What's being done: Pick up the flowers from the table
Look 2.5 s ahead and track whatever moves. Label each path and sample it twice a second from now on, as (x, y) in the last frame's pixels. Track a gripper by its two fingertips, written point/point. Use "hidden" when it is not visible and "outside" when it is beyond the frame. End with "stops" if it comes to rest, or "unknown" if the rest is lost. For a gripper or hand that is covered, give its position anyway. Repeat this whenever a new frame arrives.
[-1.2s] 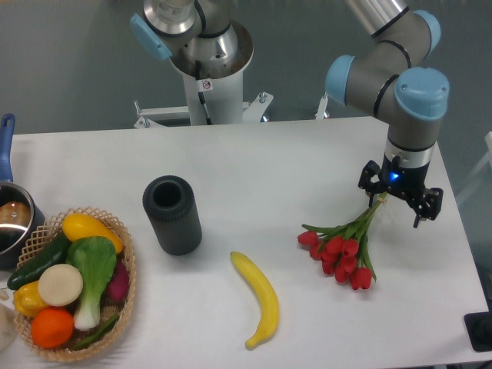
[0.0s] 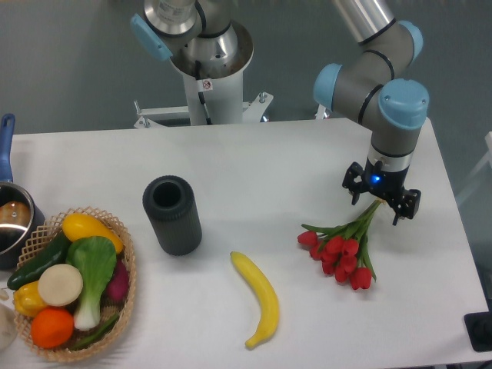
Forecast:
bunch of red tulips: (349, 241) (349, 241) (351, 241) (355, 241) (376, 235) (396, 229)
gripper: (394, 221)/(356, 202) (384, 223)/(348, 204) (371, 234)/(337, 213) (356, 225)/(356, 225) (384, 214)/(384, 214) (402, 207)/(402, 207)

